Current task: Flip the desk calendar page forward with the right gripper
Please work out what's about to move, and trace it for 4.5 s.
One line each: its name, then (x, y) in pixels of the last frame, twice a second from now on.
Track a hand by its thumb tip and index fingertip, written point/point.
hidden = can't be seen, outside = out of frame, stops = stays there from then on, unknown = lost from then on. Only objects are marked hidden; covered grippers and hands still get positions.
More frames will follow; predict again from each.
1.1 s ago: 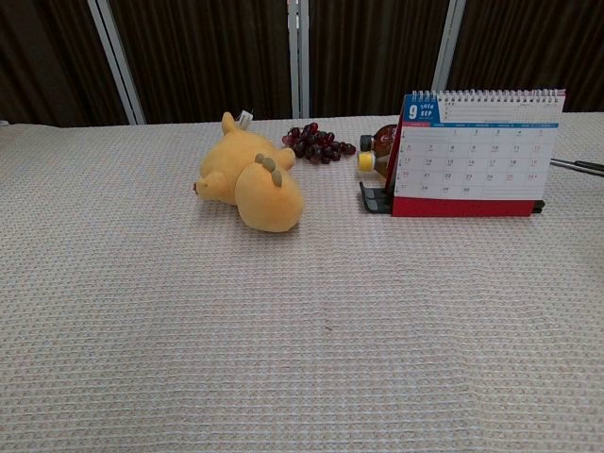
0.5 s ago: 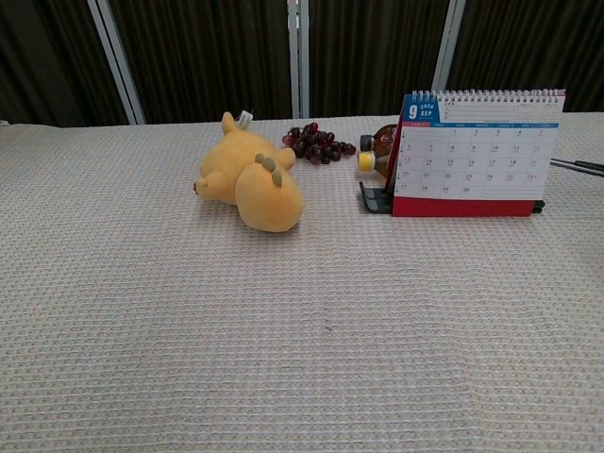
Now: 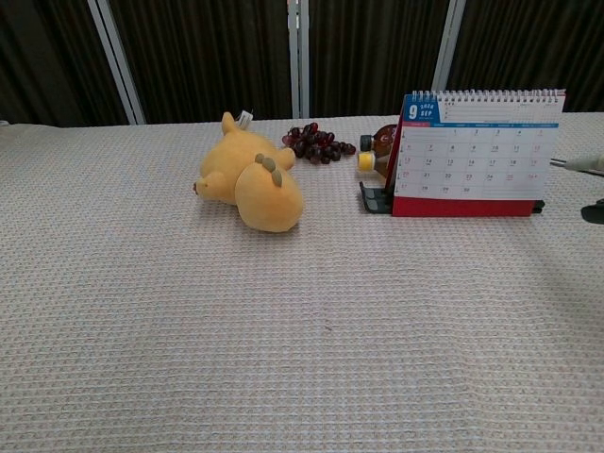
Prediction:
desk calendar: (475, 154) (475, 154) (474, 154) (469, 153) (458, 150) (458, 146) (461, 146) (461, 147) stops
right robot hand: (581, 213)/(564, 165) (532, 226)/(532, 199) (519, 218)/(527, 201) (503, 199)/(516, 194) (472, 176)/(489, 175) (467, 127)/(481, 125) outside (498, 40)/(498, 10) (488, 93)/(488, 39) (519, 49)/(533, 0)

